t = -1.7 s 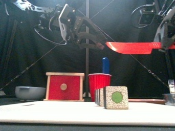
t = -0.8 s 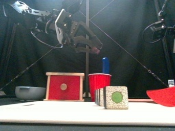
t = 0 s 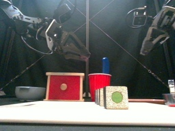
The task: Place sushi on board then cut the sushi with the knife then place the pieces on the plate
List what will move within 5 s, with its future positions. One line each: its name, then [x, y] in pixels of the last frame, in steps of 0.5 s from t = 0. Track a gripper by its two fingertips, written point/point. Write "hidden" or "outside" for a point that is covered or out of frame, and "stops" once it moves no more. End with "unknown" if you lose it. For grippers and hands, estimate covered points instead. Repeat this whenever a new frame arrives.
sushi piece with red centre: [103, 97] [103, 97] [103, 97] [103, 97] [103, 97] [108, 80] [116, 79] [126, 89] [130, 94] [129, 96] [129, 97]
robot's left gripper: [78, 60]/[79, 57] [71, 68]/[71, 67] [68, 72]/[68, 71] [67, 74]/[66, 74] [67, 75]/[66, 76] [66, 77]/[65, 77] [66, 77]/[65, 78] [66, 78]/[65, 79] stops
robot's right gripper: [139, 49]/[135, 56] [116, 58]/[113, 65] [100, 75]/[99, 79] [97, 81]/[97, 84] [98, 88]/[98, 90] [102, 82]/[102, 84] [115, 67]/[114, 70] [123, 83]/[124, 84] [125, 92]/[127, 92] [123, 75]/[123, 79] [109, 66]/[108, 73]

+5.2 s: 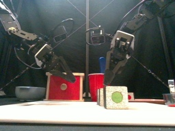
sushi piece with green centre: [106, 97] [106, 97] [113, 91] [124, 86] [132, 91] [141, 95] [142, 96] stops
sushi piece with red centre: [109, 97] [109, 97] [109, 97] [109, 97] [109, 97] [109, 97] [109, 97] [109, 97] [109, 97] [109, 97] [119, 95]
robot's left gripper: [67, 78]/[66, 79] [67, 79]/[66, 80] [67, 79]/[66, 80] [66, 79]/[66, 80] [66, 79]/[66, 80] [68, 80]/[68, 81] [68, 79]/[68, 80] [68, 79]/[69, 80] [68, 80]/[68, 81] [68, 81]/[68, 82] [67, 82]/[67, 83]
robot's right gripper: [104, 74]/[104, 79] [100, 83]/[100, 86] [101, 88]/[101, 90] [124, 73]/[122, 77] [143, 86]/[143, 87] [137, 86]/[139, 87] [132, 71]/[133, 76] [123, 54]/[120, 63] [112, 65]/[109, 73] [106, 81]/[104, 86] [108, 87]/[106, 90]

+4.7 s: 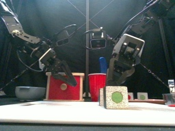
sushi piece with red centre: [109, 97] [126, 94] [143, 92] [157, 91] [157, 98] stops
robot's right gripper: [106, 87]/[104, 91] [120, 79]/[117, 83] [144, 81]/[145, 84] [151, 89]/[154, 91] [145, 84]/[148, 87] [134, 51]/[128, 61] [121, 60]/[114, 72] [113, 74]/[106, 84] [113, 82]/[108, 88] [130, 76]/[128, 80] [133, 81]/[135, 82]

